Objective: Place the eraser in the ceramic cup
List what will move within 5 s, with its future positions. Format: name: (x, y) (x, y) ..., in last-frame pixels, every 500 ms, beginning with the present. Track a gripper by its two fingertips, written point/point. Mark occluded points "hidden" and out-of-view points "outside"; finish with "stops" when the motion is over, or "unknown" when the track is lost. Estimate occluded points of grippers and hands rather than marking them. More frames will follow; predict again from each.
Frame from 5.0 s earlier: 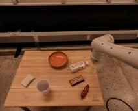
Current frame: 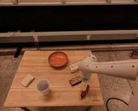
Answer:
eraser in black and orange sleeve: (77, 81) (77, 81) (77, 81) (77, 81) (77, 80) (77, 80) (77, 79) (77, 79) (77, 78) stops
robot's right gripper: (83, 89)/(83, 75) (82, 89)/(83, 75) (82, 89)/(83, 76) (81, 89)/(83, 76) (81, 89)/(82, 76) (78, 87)/(79, 73) (75, 86)/(75, 73) (74, 86)/(74, 75) (74, 82)/(74, 78) (74, 80)/(74, 78) (73, 77)/(73, 76)

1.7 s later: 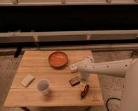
eraser in black and orange sleeve: (77, 81) (77, 80) (77, 80) (77, 79) (77, 79) (77, 78) (77, 78) (75, 77) (73, 77) (70, 77) (67, 77)
robot's right gripper: (81, 89)/(82, 76) (81, 88)/(82, 75) (77, 86)/(77, 72) (74, 86)/(74, 73) (74, 84)/(74, 76) (74, 82)/(74, 78) (73, 78)/(73, 77) (71, 77)/(71, 76) (66, 74)/(66, 73) (61, 75)/(61, 74) (58, 75)/(58, 73)

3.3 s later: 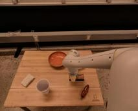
eraser in black and orange sleeve: (77, 78) (74, 77) (71, 77) (68, 77) (65, 76) (62, 76) (60, 76) (57, 76) (54, 75) (51, 75) (48, 75)
robot's right gripper: (73, 77)/(73, 76) (69, 75)/(69, 74) (63, 75)/(63, 74) (58, 75)/(58, 73) (56, 75)/(56, 74) (54, 75)/(54, 74) (51, 76)/(51, 75) (49, 77)/(49, 76) (47, 78)/(47, 77) (46, 77)/(46, 76) (45, 76)/(45, 75)

